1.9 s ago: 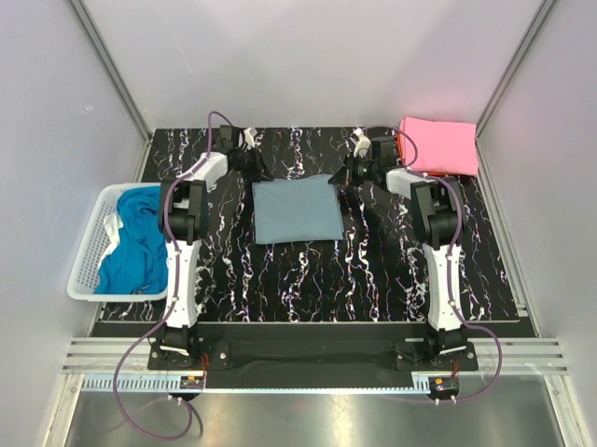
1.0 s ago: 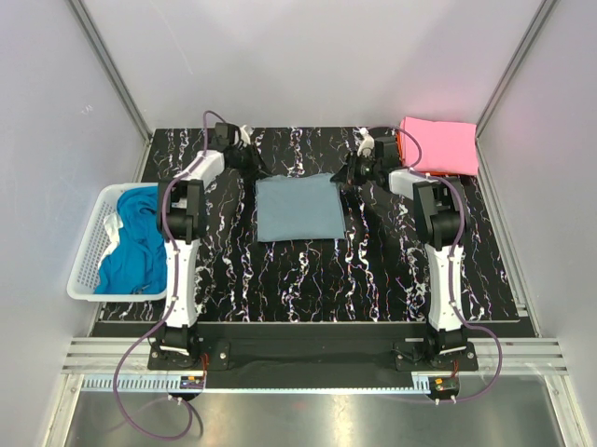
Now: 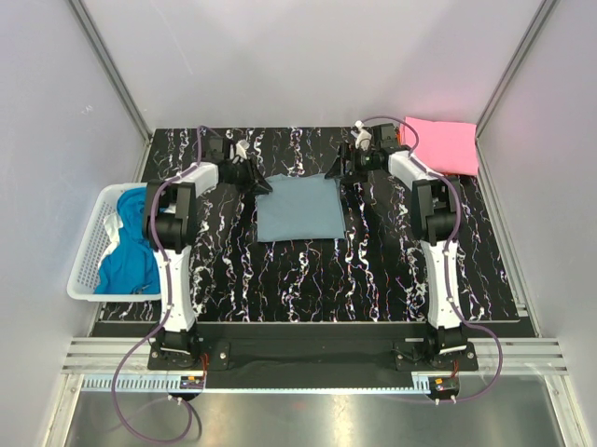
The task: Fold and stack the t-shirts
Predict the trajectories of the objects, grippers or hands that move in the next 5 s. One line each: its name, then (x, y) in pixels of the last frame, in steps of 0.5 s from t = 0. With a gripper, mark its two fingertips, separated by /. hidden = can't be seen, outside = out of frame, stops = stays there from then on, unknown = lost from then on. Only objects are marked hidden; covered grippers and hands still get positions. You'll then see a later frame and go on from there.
folded grey-blue t-shirt: (299, 208) (299, 207) (298, 206) (298, 206) (298, 206) (298, 206) (298, 206) (297, 206) (302, 207) (335, 190) (381, 171)
robot's left gripper: (268, 191)/(272, 189) (268, 186)/(271, 184) (268, 186)/(272, 183) (268, 185)/(271, 183) (268, 185)/(271, 183) (268, 184)/(271, 182) (268, 184)/(271, 182) (269, 184)/(272, 182) (255, 162)/(261, 160) (258, 212)/(265, 211) (265, 217)/(271, 216)
robot's right gripper: (327, 178)/(342, 180) (326, 177)/(341, 179) (325, 179)/(338, 181) (324, 181)/(334, 183) (322, 178)/(336, 181) (322, 174)/(338, 175) (323, 180)/(336, 182) (329, 190)/(331, 190) (339, 191)/(341, 191) (366, 171)/(368, 170) (409, 146)/(412, 144)

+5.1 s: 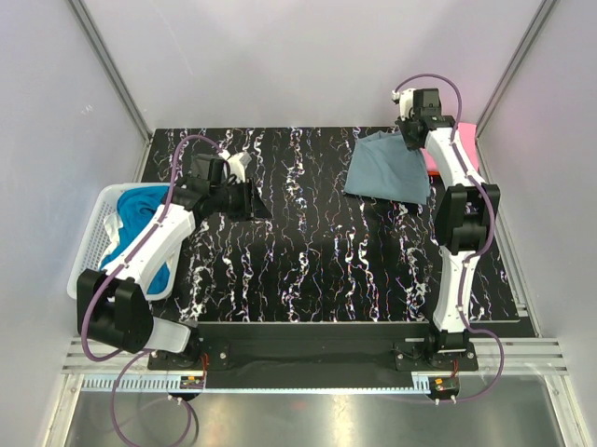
folded grey-blue t-shirt: (388, 169) (402, 157) (421, 142) (426, 136) (421, 138) (421, 135) (424, 135) (434, 138) (440, 141) stops
robot's right gripper: (411, 144)/(414, 142) (425, 131)/(428, 130) (448, 108)/(452, 107) (445, 108)/(448, 106) (437, 108)/(440, 106) (438, 107)/(441, 106) (436, 102)/(440, 101) (455, 100)/(458, 99) (467, 116)/(470, 115) (462, 109)/(480, 106) (453, 86)/(490, 88)

